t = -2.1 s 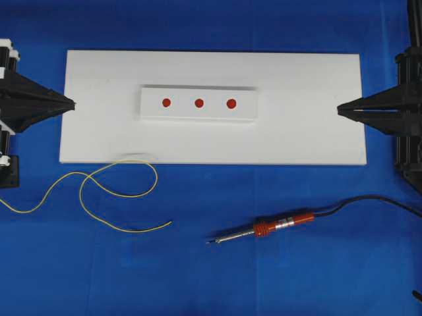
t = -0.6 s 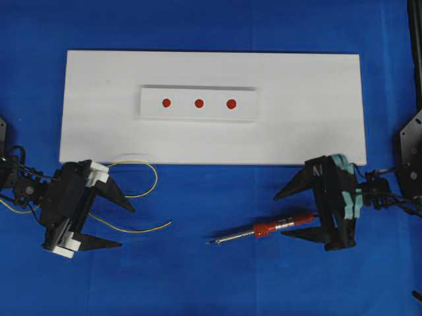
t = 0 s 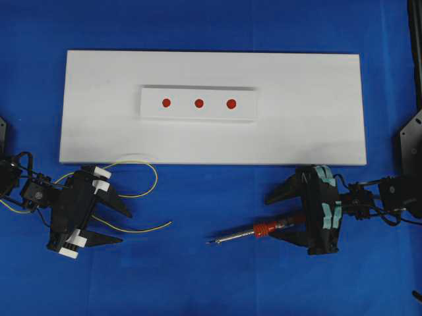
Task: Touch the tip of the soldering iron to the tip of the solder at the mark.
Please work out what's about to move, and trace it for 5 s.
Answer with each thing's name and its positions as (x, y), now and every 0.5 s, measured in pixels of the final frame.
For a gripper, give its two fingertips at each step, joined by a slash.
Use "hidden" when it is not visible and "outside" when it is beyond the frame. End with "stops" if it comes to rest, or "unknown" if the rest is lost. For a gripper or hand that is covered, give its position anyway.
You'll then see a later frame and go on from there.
red soldering iron: (265, 228) (262, 216) (268, 215) (271, 199) (271, 160) (270, 121) (269, 105) (269, 104) (269, 103) (269, 103) (257, 103)
yellow solder wire: (94, 195) (94, 194) (95, 195) (96, 190) (98, 173) (100, 157) (98, 150) (92, 148) stops
robot's left gripper: (129, 217)/(118, 244) (126, 226)/(123, 235) (128, 231)/(127, 234) (118, 227)/(117, 230) (129, 193)/(128, 197) (149, 134)/(149, 138) (155, 114)/(155, 117) (141, 116)/(141, 119) (132, 123)/(132, 126) (134, 128)/(134, 131) (134, 128)/(134, 131)
robot's right gripper: (274, 238)/(272, 201) (273, 222)/(273, 215) (275, 224)/(274, 218) (286, 214)/(285, 208) (279, 186)/(279, 180) (276, 126)/(277, 121) (276, 111)/(277, 106) (276, 111)/(277, 106) (276, 111)/(277, 106) (276, 111)/(277, 106) (266, 110)/(267, 105)

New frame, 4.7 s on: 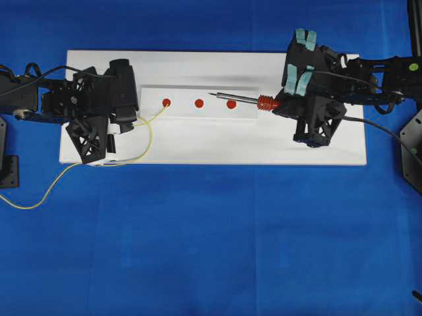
red soldering iron: (268, 103) (248, 103) (229, 100) (222, 101) (223, 102) stops
robot's right gripper: (275, 111)/(277, 106) (254, 109)/(255, 104) (232, 106)/(233, 101) (228, 111)/(229, 106) stops

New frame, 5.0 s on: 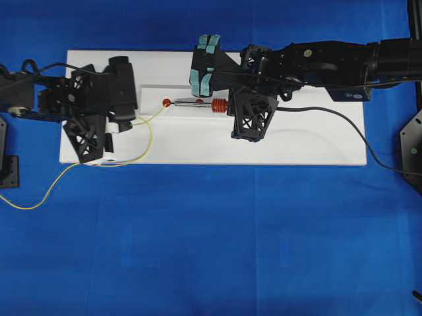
red soldering iron: (222, 105) (222, 105) (247, 102) (267, 99) (268, 99) (268, 101) (265, 104) (260, 105) (256, 106) stops
yellow solder wire: (90, 150) (77, 146) (77, 146) (79, 146) (90, 146) (98, 147) stops
robot's left gripper: (133, 127)/(133, 130) (105, 119)/(106, 123) (103, 120)/(103, 123) (108, 120)/(108, 124) (154, 121)/(155, 124) (175, 129)/(175, 132) (171, 122)/(171, 125) (170, 128)/(171, 131) stops
robot's right gripper: (228, 112)/(230, 107) (228, 112)/(230, 107) (246, 106)/(248, 101) (274, 106)/(276, 101) (275, 106)/(276, 100) (276, 107)/(278, 102) (273, 111)/(274, 105) (272, 113)/(274, 107) (262, 113)/(264, 108) stops

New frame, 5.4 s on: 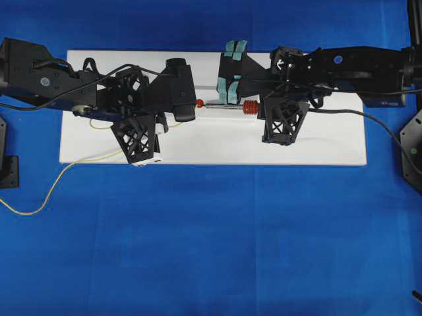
red soldering iron: (253, 107) (253, 107) (253, 107) (253, 107) (253, 107) (264, 103) (283, 101) (296, 102) (295, 102) (294, 102) (290, 105)
yellow solder wire: (98, 147) (98, 147) (98, 146) (98, 146) (92, 146) (89, 146) (91, 146) (98, 145) (109, 144) (113, 145) (113, 145)
robot's left gripper: (171, 128)/(171, 131) (172, 126)/(172, 129) (172, 125)/(172, 127) (172, 124)/(172, 127) (156, 119)/(157, 122) (145, 116)/(145, 119) (147, 116)/(148, 120) (173, 117)/(174, 120) (202, 125)/(203, 128) stops
robot's right gripper: (261, 114)/(262, 109) (261, 114)/(262, 109) (261, 114)/(262, 108) (261, 113)/(262, 108) (261, 113)/(262, 108) (266, 112)/(267, 106) (303, 109)/(304, 104) (304, 109)/(305, 103) (303, 108)/(305, 103) (302, 109)/(303, 103) (297, 112)/(299, 107)

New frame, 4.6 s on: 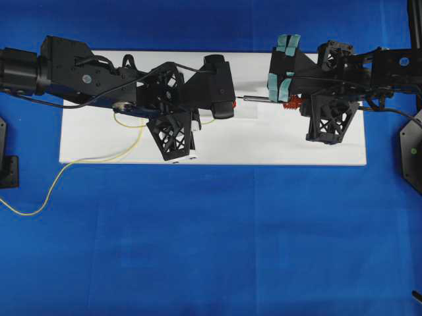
red soldering iron: (293, 102) (289, 106) (287, 107) (287, 107) (286, 107) (286, 107) (286, 107) (286, 107) (291, 102) (299, 95) (303, 103)
yellow solder wire: (113, 145) (113, 145) (113, 145) (113, 145) (113, 145) (113, 145) (113, 145) (107, 145) (99, 145) (91, 146) (87, 151)
robot's left gripper: (205, 126)/(205, 129) (204, 127)/(205, 130) (204, 127)/(205, 130) (204, 127)/(204, 130) (204, 127)/(204, 130) (204, 127)/(204, 130) (204, 127)/(204, 130) (200, 120)/(200, 123) (150, 114)/(150, 118) (140, 116)/(141, 119) (139, 117)/(140, 120)
robot's right gripper: (302, 109)/(303, 103) (296, 112)/(298, 107) (295, 114)/(297, 109) (295, 114)/(297, 109) (295, 114)/(296, 109) (294, 114)/(296, 109) (294, 114)/(296, 109) (294, 114)/(296, 109) (292, 113)/(293, 108) (293, 101)/(294, 96) (310, 101)/(312, 95)

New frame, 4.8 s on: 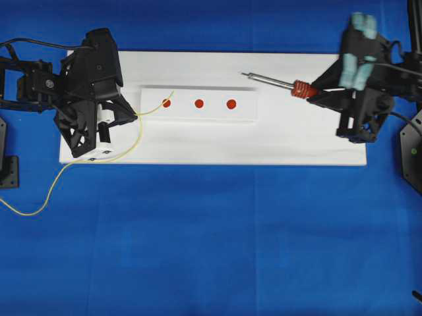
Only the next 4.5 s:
red soldering iron: (305, 90) (301, 124) (286, 170) (263, 223) (248, 244) (251, 244) stops
yellow solder wire: (87, 147) (86, 159) (88, 176) (92, 198) (94, 203) stops
robot's left gripper: (138, 116)/(139, 120) (135, 137)/(136, 140) (117, 207)/(116, 210) (124, 241)/(123, 244) (129, 246)/(128, 249) (135, 230)/(122, 269) (122, 187)/(107, 227) (81, 123)/(74, 165) (65, 124)/(58, 164) (64, 121)/(58, 160)
robot's right gripper: (310, 99)/(312, 93) (306, 114)/(307, 109) (293, 194)/(292, 188) (269, 231)/(268, 225) (255, 247)/(254, 242) (261, 260)/(254, 219) (283, 203)/(277, 157) (331, 137)/(333, 93) (336, 152)/(336, 112) (335, 151)/(336, 112)

